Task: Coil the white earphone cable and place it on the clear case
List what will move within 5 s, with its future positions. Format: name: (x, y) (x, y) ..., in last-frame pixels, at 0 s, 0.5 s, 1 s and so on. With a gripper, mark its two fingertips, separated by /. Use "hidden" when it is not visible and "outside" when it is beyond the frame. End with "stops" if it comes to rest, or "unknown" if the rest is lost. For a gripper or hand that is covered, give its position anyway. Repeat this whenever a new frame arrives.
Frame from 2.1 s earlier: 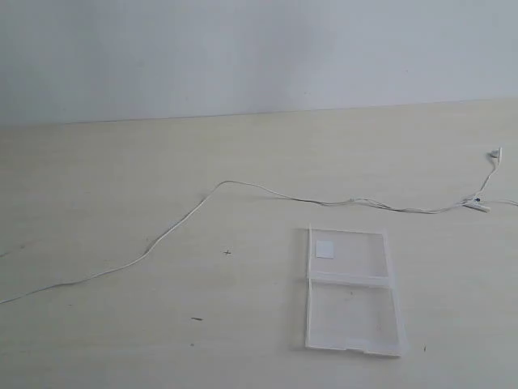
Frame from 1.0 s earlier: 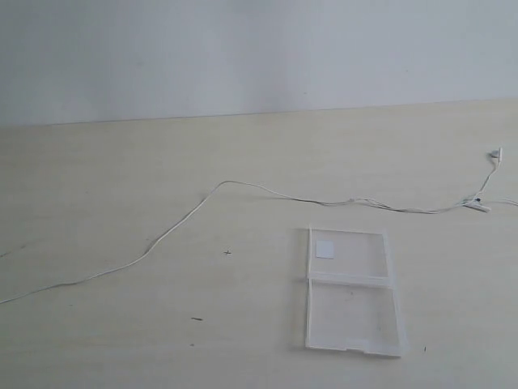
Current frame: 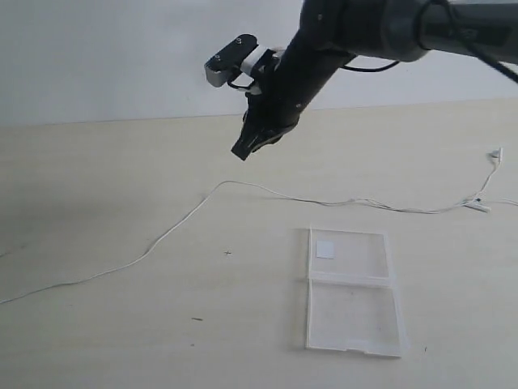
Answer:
white earphone cable: (275, 203) (275, 203) (272, 199) (256, 174) (223, 122) (258, 117) (287, 105) (313, 119) (333, 130) (326, 132) (318, 140)
robot's left gripper: outside outside outside outside outside outside outside outside (251, 86)/(281, 106) (279, 80)/(325, 103) (317, 90)/(366, 112)
robot's right gripper: (248, 149)/(249, 149) (256, 183)/(264, 171) (246, 202)/(258, 186) (227, 84)/(227, 83) outside outside stops

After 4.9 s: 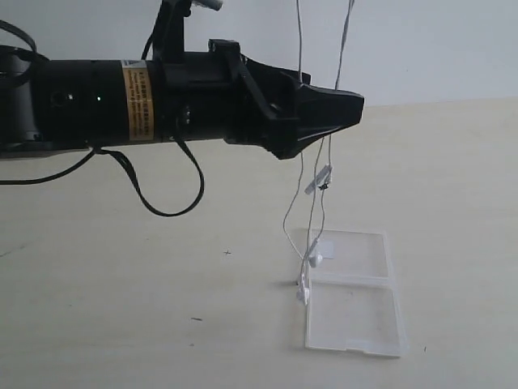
white earphone cable: (316, 142) (324, 135) (317, 139) (303, 135) (244, 120) (212, 79) (79, 89) (35, 189) (82, 173) (141, 155) (162, 156)
robot's left gripper: (313, 86)/(363, 107) (344, 110)/(374, 122) (348, 120)/(371, 127) (339, 102)/(340, 102) (298, 15)/(299, 15) outside outside outside (13, 18)/(13, 18) (124, 41)/(125, 41) (164, 18)/(164, 18)
robot's right gripper: outside outside outside outside outside outside outside (195, 96)/(230, 56) (133, 120)/(169, 86) (132, 142)/(164, 110) (97, 166)/(130, 123)

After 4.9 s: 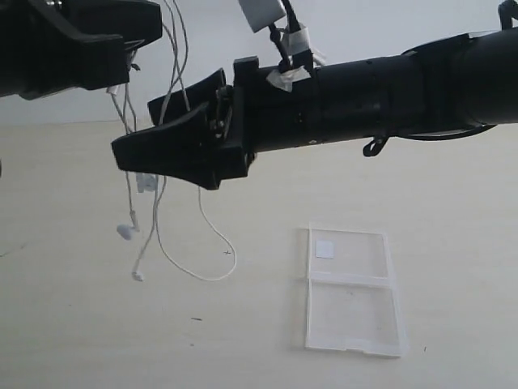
white earphone cable: (162, 158) (165, 149) (167, 146) (176, 146) (190, 139) (218, 135) (266, 147) (315, 159) (359, 182) (350, 229) (354, 275)
robot's left gripper: (156, 15)/(157, 15) (160, 5)/(161, 5) (155, 0)/(156, 0) outside (95, 92)/(95, 92) (176, 180)/(177, 180) (209, 203)/(230, 212) (100, 87)/(151, 97) (45, 164)/(46, 164) (45, 245)/(45, 245) (45, 246)/(45, 246)
robot's right gripper: (116, 151)/(148, 114) (83, 180)/(121, 134) (97, 165)/(117, 145) (102, 149)/(112, 140) (194, 140)/(197, 138) (208, 91)/(211, 89) (219, 100)/(222, 98) (251, 118)/(254, 116) (368, 153)/(372, 151) (342, 190)/(346, 190) (358, 256)/(361, 255)

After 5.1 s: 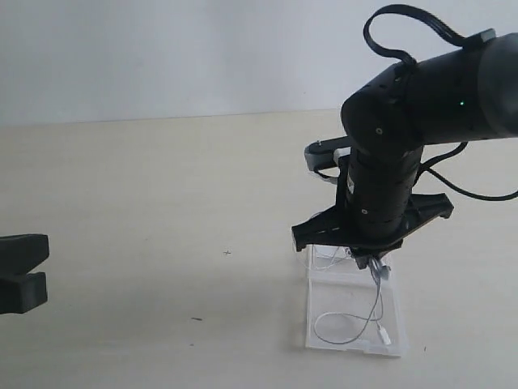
white earphone cable: (356, 284) (353, 294) (353, 293) (352, 293) (350, 296) (346, 297) (338, 300) (330, 301) stops
robot's left gripper: (45, 246)/(45, 246) (51, 246)/(52, 246) (51, 246)/(52, 246) (51, 246)/(52, 246) (2, 228)/(3, 229) stops
robot's right gripper: (360, 263)/(363, 262) (354, 288)/(369, 282) (345, 269)/(385, 256) (379, 202)/(423, 185) (510, 143)/(510, 143) outside outside outside outside outside outside

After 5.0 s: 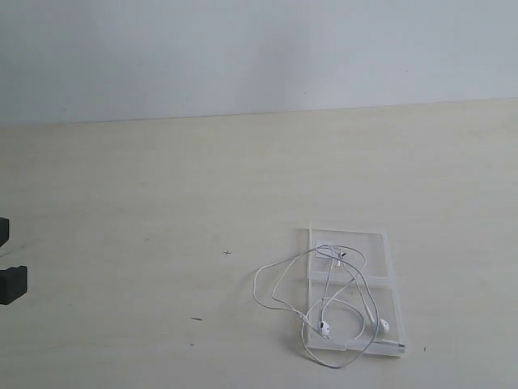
robot's left gripper: (3, 228)/(4, 229) (3, 228)/(4, 229) (4, 229)/(5, 229) outside outside outside outside outside stops

